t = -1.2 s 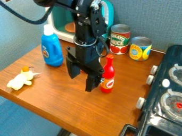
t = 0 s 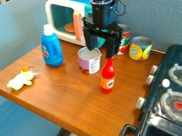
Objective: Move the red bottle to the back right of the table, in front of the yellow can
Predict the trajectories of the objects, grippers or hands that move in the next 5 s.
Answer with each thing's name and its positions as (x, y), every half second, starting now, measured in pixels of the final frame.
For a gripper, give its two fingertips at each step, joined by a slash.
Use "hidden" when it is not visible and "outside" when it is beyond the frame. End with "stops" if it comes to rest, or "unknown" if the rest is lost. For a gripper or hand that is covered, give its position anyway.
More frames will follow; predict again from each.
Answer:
red sauce bottle: (108, 76) (108, 76) (108, 76) (108, 76) (110, 74) (115, 69) (121, 64) (125, 59) stops
black robot gripper: (92, 50)/(110, 57) (95, 54)/(112, 62) (97, 58)/(114, 67) (99, 61)/(114, 70) (105, 61)/(114, 67) (111, 57)/(119, 62) (117, 52)/(124, 56) (121, 48)/(128, 52) (114, 48)/(124, 53) (107, 48)/(120, 54) (102, 47)/(117, 54)

